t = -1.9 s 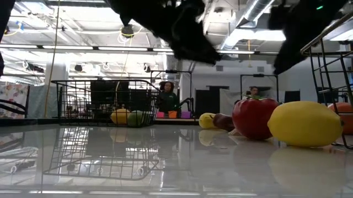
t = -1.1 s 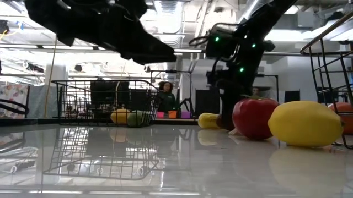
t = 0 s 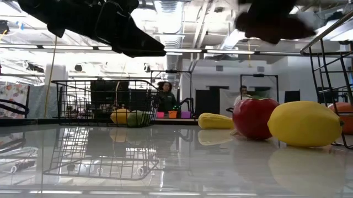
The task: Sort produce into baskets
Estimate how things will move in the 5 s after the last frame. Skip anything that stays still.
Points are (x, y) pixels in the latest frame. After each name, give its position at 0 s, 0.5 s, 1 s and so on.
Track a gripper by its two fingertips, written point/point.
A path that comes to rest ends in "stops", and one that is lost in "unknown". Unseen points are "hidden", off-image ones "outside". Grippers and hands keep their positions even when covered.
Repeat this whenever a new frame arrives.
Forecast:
yellow corn cob: (217, 121) (217, 121) (217, 121) (217, 121) (218, 121) (220, 121) (223, 121) (225, 122) (227, 115) (235, 80) (268, 37)
robot's left gripper: (166, 54)/(164, 49) (166, 50)/(164, 42) (165, 53)/(162, 45) (164, 63)/(160, 55) (182, 72)/(182, 66) (172, 63)/(170, 55) (169, 69)/(164, 64) (168, 71)/(164, 66) (168, 71)/(165, 66) (168, 72)/(165, 68) (167, 73)/(165, 70)
robot's right gripper: (248, 18)/(247, 36) (338, 35)/(334, 59) (291, 46)/(299, 59) (255, 88)/(257, 92) (213, 87)/(218, 89) (201, 107)/(204, 104) (208, 118)/(209, 114) (214, 119)/(214, 117) (214, 112)/(214, 111) (221, 75)/(220, 77) (259, 10)/(258, 21)

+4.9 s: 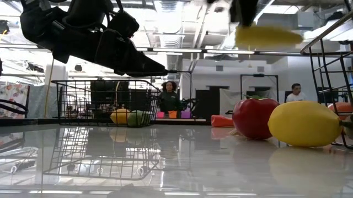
yellow corn cob: (268, 37) hidden hidden hidden (351, 97) stops
robot's left gripper: (167, 73)/(165, 70) (167, 72)/(165, 68) (165, 62)/(161, 54) (157, 48)/(148, 37) (155, 56)/(152, 48) stops
robot's right gripper: (249, 28)/(248, 36) outside outside/(345, 11) (264, 66)/(272, 69) (250, 104)/(264, 104) (249, 112)/(265, 111) (252, 121)/(269, 120) (252, 124)/(270, 123) (255, 124)/(269, 123) (241, 82)/(250, 90) (237, 39)/(243, 52)

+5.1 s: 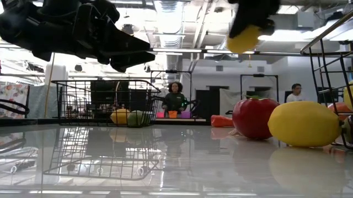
yellow lemon: (243, 38) (167, 55) (134, 66) (115, 115) (105, 115) (104, 117) stops
robot's left gripper: (155, 57)/(151, 48) (138, 39)/(136, 31) (125, 34)/(126, 27) (125, 39)/(126, 33) (126, 36)/(127, 30) (125, 44)/(126, 40) stops
robot's right gripper: (226, 37)/(232, 50) (154, 49)/(163, 58) (124, 60)/(134, 66) (149, 57)/(160, 64) (200, 94)/(209, 95) (209, 85)/(214, 88) (245, 87)/(234, 89) (276, 113)/(259, 108) (275, 119)/(256, 112) (250, 114)/(233, 108) (235, 98)/(227, 95)

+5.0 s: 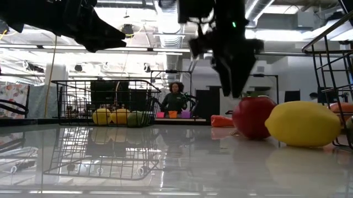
yellow lemon: (303, 124) (303, 124) (303, 124) (309, 124) (283, 123) (296, 124) stops
white garlic bulb: (243, 129) (243, 129) (243, 129) (243, 129) (244, 128) (239, 106) (238, 83) (267, 35) hidden hidden hidden
robot's left gripper: (126, 45)/(125, 38) (126, 45)/(125, 38) (125, 47)/(125, 41) (125, 47)/(125, 40) (125, 46)/(125, 40) (125, 46)/(125, 40) (125, 47)/(125, 41) (125, 47)/(125, 41) (125, 48)/(125, 41) (127, 47)/(123, 35) (115, 53)/(99, 40)
robot's right gripper: (235, 98)/(227, 95) (248, 101)/(237, 101) (253, 112)/(242, 111) (263, 120)/(251, 118) (255, 123)/(246, 121) (240, 105)/(235, 106) (243, 76)/(238, 80) (273, 31)/(267, 42) outside outside outside/(276, 0)

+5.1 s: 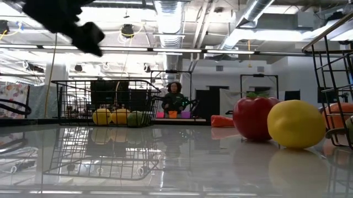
red pomegranate: hidden hidden hidden hidden hidden hidden hidden (10, 105) (64, 72) (113, 59) (121, 81)
robot's left gripper: (103, 55)/(84, 41) (29, 83)/outside (63, 79)/(35, 67) (80, 79)/(54, 72) (35, 78)/outside (12, 97)/outside outside outside (83, 73)/(70, 79) (115, 62)/(114, 65) (117, 71)/(122, 73)
robot's right gripper: outside/(255, 4) (210, 38)/(215, 32) (206, 48)/(209, 43) (199, 49)/(202, 45) (201, 50)/(205, 46) (208, 66)/(211, 61) (204, 68)/(207, 63) (203, 63)/(207, 59) (203, 64)/(207, 61) (208, 67)/(211, 64) (208, 66)/(210, 63)

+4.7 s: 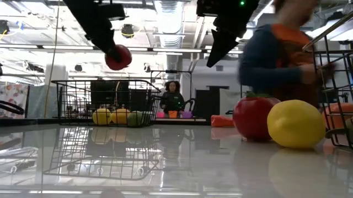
red tomato: (257, 119) (257, 119) (257, 119) (257, 119) (257, 119) (257, 119) (257, 118) (256, 117) (246, 112) (172, 86) (149, 66)
red pomegranate: (118, 57) (123, 96) (122, 113) stops
robot's left gripper: (119, 62)/(120, 63) (117, 74)/(122, 76) (137, 62)/(138, 59) (161, 63)/(154, 58) (185, 73)/(179, 73) (167, 87)/(162, 86) (165, 88)/(162, 90) (164, 90)/(160, 92) (145, 58)/(142, 58) (127, 57)/(126, 51) (121, 42)/(124, 35)
robot's right gripper: (207, 66)/(210, 63) (208, 67)/(210, 64) (221, 55)/(219, 59) (241, 67)/(237, 75) (248, 62)/(233, 79) (249, 98)/(234, 98) (263, 120)/(244, 109) (264, 127)/(247, 118) (250, 121)/(236, 115) (167, 87)/(169, 85) (143, 65)/(151, 65)

